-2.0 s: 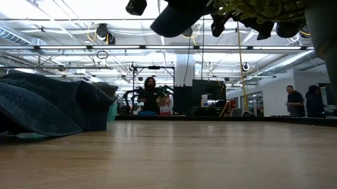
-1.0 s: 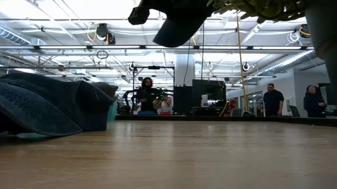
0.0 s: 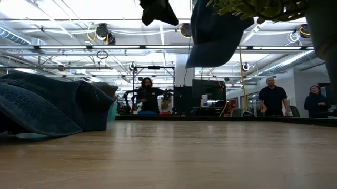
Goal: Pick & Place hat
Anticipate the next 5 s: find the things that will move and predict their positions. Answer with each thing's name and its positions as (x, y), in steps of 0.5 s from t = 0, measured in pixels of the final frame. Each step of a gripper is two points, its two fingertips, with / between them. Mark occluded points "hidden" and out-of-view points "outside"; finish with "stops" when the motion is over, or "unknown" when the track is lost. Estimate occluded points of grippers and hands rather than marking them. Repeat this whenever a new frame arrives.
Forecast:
dark navy baseball cap: (217, 26) (212, 29) (203, 30) (196, 29) (206, 27) (217, 25) (210, 45) (217, 52) (256, 18) (319, 5) hidden
robot's left gripper: (178, 22)/(178, 23) (157, 8)/(157, 7) outside outside (130, 6)/(130, 5) stops
robot's right gripper: outside (201, 0)/(201, 0) (187, 7)/(187, 7) outside outside outside (201, 16)/(201, 16) (206, 12)/(206, 12) outside outside outside

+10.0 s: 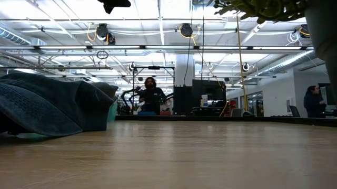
robot's left gripper: (130, 6)/(130, 5) (130, 6)/(130, 5) (130, 6)/(130, 5) (130, 6)/(130, 5) (130, 6)/(130, 5) (130, 6)/(130, 5) (130, 6)/(130, 5) outside outside (122, 10)/(121, 7) (88, 54)/(82, 48)
robot's right gripper: outside outside (251, 16)/(251, 16) (231, 20)/(231, 20) (227, 25)/(227, 25) (225, 43)/(225, 43) stops

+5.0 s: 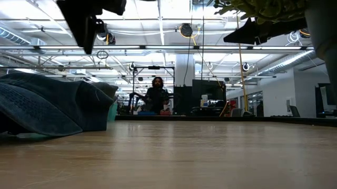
blue denim baseball cap: (50, 105) (50, 105) (50, 105) (49, 106) (47, 107) (48, 107) (48, 107) (48, 107) (48, 107) (54, 105) (81, 88)
robot's left gripper: (88, 54)/(82, 48) (69, 54)/(62, 46) (59, 48)/(52, 41) (36, 80)/(24, 80) (24, 80)/(4, 75) (34, 67)/(17, 60) (43, 64)/(31, 57) (37, 72)/(13, 62) (36, 81)/(16, 74) (48, 85)/(36, 82) (80, 68)/(79, 68)

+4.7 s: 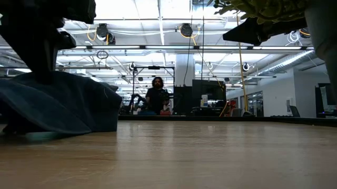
blue denim baseball cap: (58, 104) (96, 77) (135, 51) (154, 50) (160, 54) (169, 46) (174, 38) (175, 35) stops
robot's left gripper: (50, 84)/(48, 84) (111, 46)/(111, 46) (141, 29)/(141, 29) (146, 36)/(146, 36) (158, 40)/(158, 40) (165, 33)/(165, 33) (167, 22)/(167, 22) stops
robot's right gripper: (223, 42)/(223, 43) (223, 42)/(223, 43) (223, 42)/(223, 43) (223, 43)/(224, 44) (218, 39)/(219, 40) (199, 40)/(199, 41) (196, 42)/(195, 50) (194, 26)/(189, 43) (195, 1)/(187, 19) (190, 34)/(189, 47) (187, 21)/(183, 37)

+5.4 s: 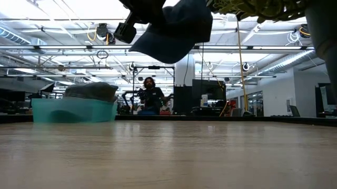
blue denim baseball cap: (176, 33) (176, 36) (177, 33) (207, 41) (212, 30) hidden hidden hidden hidden hidden hidden
robot's left gripper: (168, 26)/(168, 26) (168, 27)/(168, 27) (168, 27)/(168, 28) (173, 23)/(174, 29) (150, 34)/(151, 33) outside outside stops
robot's right gripper: outside/(181, 9) (183, 17)/(181, 29) (187, 8)/(187, 9) (195, 19)/(195, 19) (205, 7)/(205, 7) outside outside outside outside outside outside

